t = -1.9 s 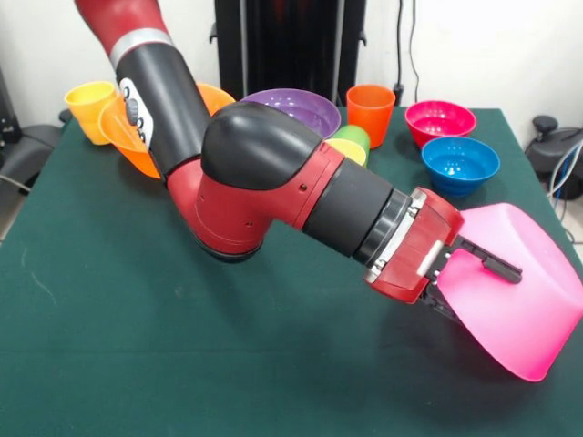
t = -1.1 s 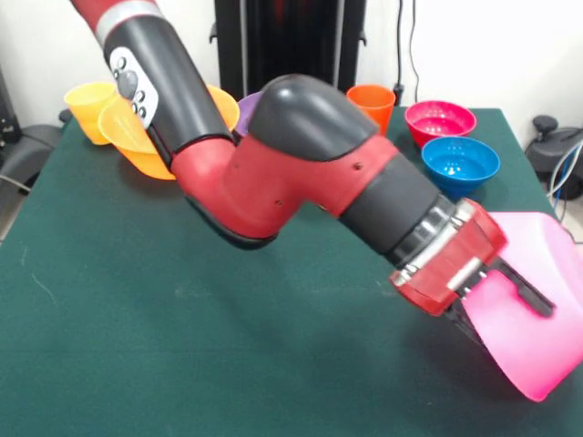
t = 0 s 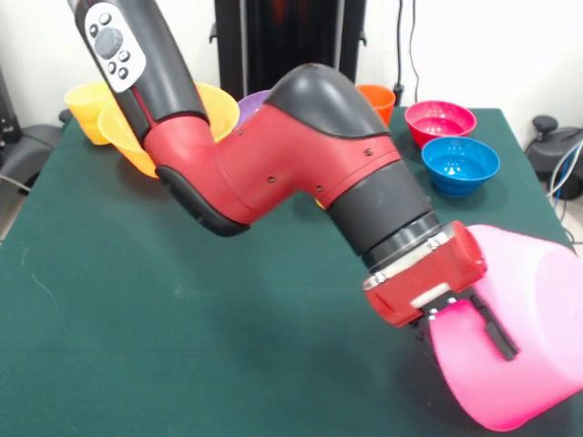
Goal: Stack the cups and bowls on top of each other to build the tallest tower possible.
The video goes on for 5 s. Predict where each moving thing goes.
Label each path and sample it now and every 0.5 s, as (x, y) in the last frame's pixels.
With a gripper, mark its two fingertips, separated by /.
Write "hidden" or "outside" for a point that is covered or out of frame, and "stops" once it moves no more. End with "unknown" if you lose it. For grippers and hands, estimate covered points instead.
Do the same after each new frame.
large pink bowl: (517, 325) (471, 335) (461, 335) (478, 315) (492, 306) (505, 299) (511, 295) stops
large yellow-orange bowl: (169, 128) (169, 127) (169, 127) (172, 110) (172, 105) (172, 110) stops
black fingertip pad: hidden (402, 376) (400, 386) (399, 412) stops
gripper: (505, 357)/(465, 377) (447, 353)/(412, 373) (422, 346)/(390, 370) (425, 324)/(402, 352) (426, 321)/(410, 348) (437, 319)/(424, 345) (450, 299)/(445, 324) (473, 246)/(468, 272) (489, 187)/(477, 209) (524, 132)/(503, 143) (576, 82)/(544, 83)

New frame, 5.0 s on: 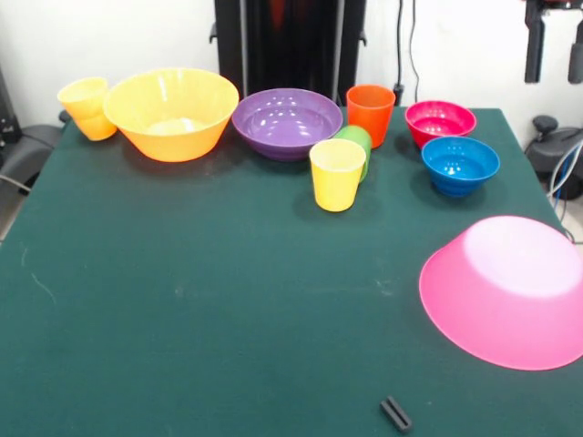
gripper: (574, 84)/(543, 86) (553, 74)/(517, 71) (503, 74)/(503, 74) (495, 79)/(495, 79) (502, 99)/(502, 99) (507, 114)/(507, 114) (516, 131)/(516, 131) (516, 139)/(516, 139) (513, 143)/(513, 143) (538, 144)/(538, 144) (565, 145)/(565, 145)

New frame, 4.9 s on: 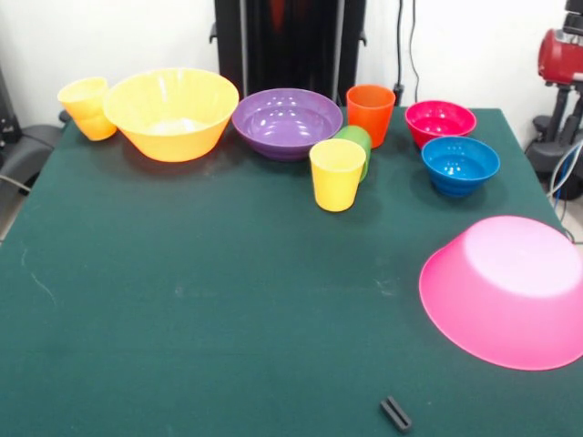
gripper: (562, 145)/(562, 145) (576, 158)/(576, 158) outside outside outside outside (555, 255)/(555, 255) (544, 262)/(544, 262) (578, 247)/(578, 247) outside outside

